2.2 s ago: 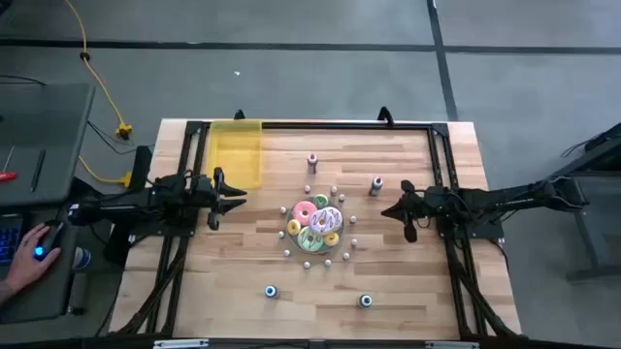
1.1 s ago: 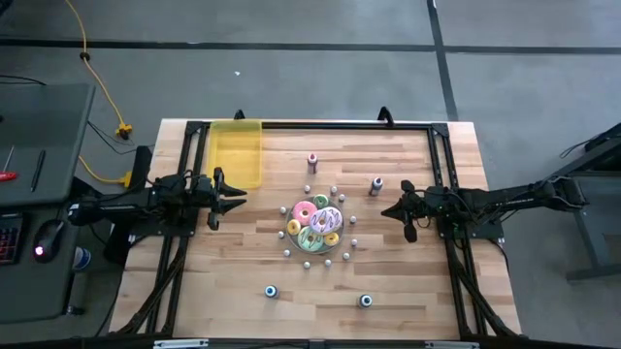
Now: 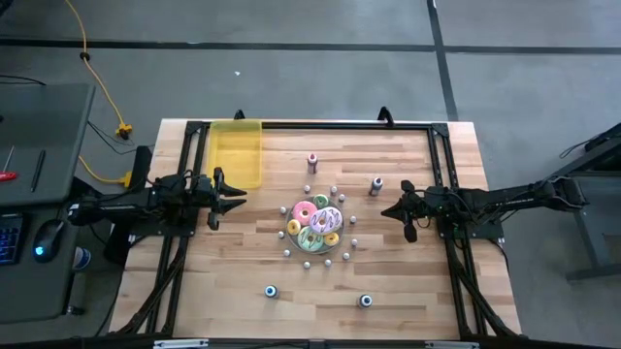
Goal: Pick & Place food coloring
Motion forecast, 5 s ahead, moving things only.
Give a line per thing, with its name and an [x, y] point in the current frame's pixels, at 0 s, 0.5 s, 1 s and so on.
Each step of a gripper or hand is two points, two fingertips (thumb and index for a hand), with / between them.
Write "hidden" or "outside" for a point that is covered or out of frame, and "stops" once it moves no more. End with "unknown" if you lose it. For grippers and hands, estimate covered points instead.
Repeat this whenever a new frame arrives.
robot's left gripper: [248, 196]/[247, 202] [248, 196]/[247, 202] [245, 185]/[245, 191] [246, 171]/[247, 178] [268, 177]/[267, 185] [269, 183]/[268, 191] [262, 209]/[260, 217] [270, 223]/[268, 231] [278, 229]/[276, 245] [281, 226]/[281, 242] [282, 226]/[282, 241]

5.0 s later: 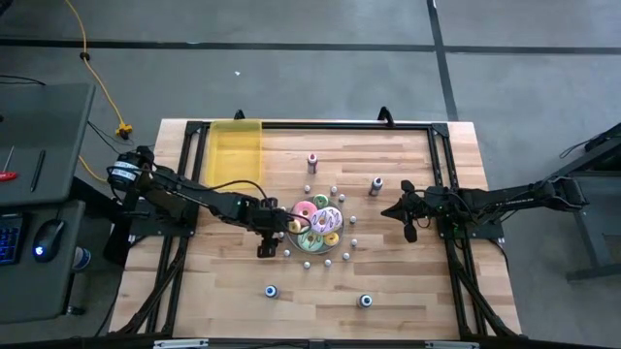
hand on the right: outside outside outside outside outside outside outside outside [220, 343]/[207, 326] [219, 338]/[205, 320] [218, 332]/[203, 312]
robot's left gripper: [282, 226]/[282, 241] [283, 230]/[283, 240] [283, 232]/[282, 238] [282, 234]/[282, 238] [274, 223]/[274, 227] [248, 196]/[249, 199] [233, 160]/[236, 163] [235, 140]/[239, 142] [234, 132]/[237, 133] [225, 135]/[228, 135] [225, 135]/[228, 135]

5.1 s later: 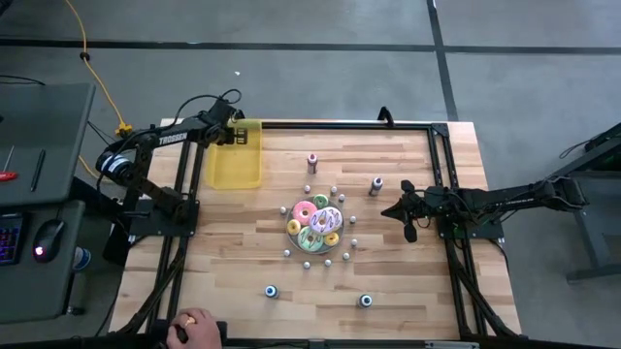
robot's left gripper: [225, 135]/[228, 136] [226, 134]/[229, 134] [229, 136]/[234, 136] [229, 135]/[236, 136] [233, 129]/[239, 130] [261, 119]/[266, 124] [298, 161]/[298, 170] [318, 202]/[316, 210] [341, 206]/[333, 225] [353, 213]/[346, 233] [356, 203]/[354, 223]

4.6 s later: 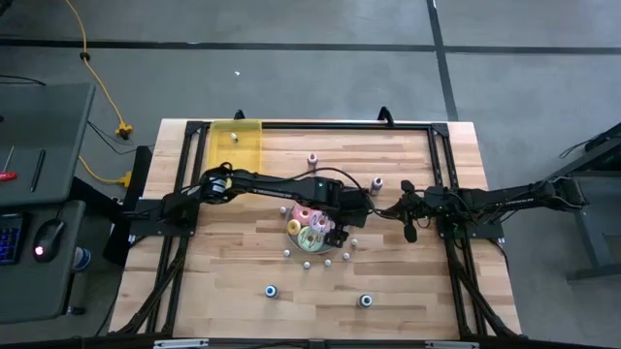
robot's left gripper: [354, 214]/[348, 233] [356, 203]/[354, 222] [355, 207]/[353, 226] [354, 212]/[352, 225] [353, 215]/[351, 225] [355, 215]/[353, 225] [354, 216]/[353, 223] [356, 216]/[355, 219] [343, 195]/[343, 198] [306, 184]/[307, 187] [257, 175]/[259, 177]

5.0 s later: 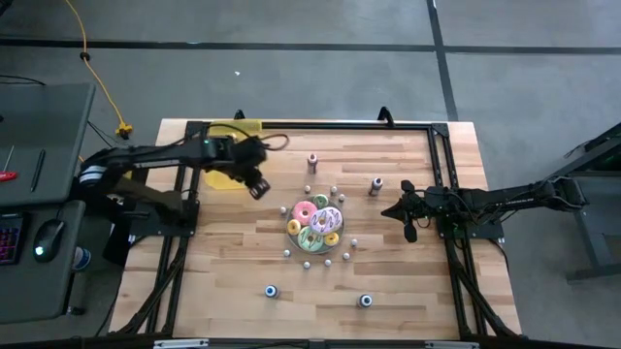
hand on the right: outside outside [239, 329]/[226, 315] [235, 325]/[221, 310] [234, 322]/[219, 306] [235, 320]/[221, 305] [234, 319]/[221, 304] [230, 327]/[218, 313] [224, 340]/[213, 327] outside outside
robot's left gripper: [257, 175]/[259, 177] [243, 151]/[245, 152] [241, 139]/[243, 140] [241, 136]/[244, 137] [240, 134]/[242, 135] [238, 136]/[244, 138] [238, 132]/[246, 134] [243, 114]/[251, 117] [262, 74]/[270, 80] [283, 100]/[288, 112] [275, 167]/[274, 178]

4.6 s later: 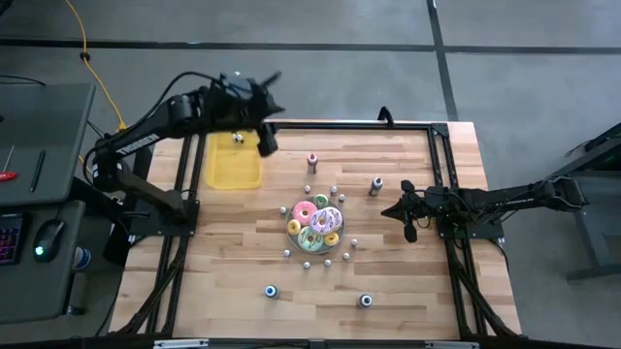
robot's left gripper: [284, 112]/[288, 124] [276, 176]/[275, 187] [276, 208]/[272, 217] [282, 200]/[275, 211] [282, 196]/[273, 209] [284, 198]/[277, 211] [287, 200]/[282, 214] [286, 203]/[282, 217] stops

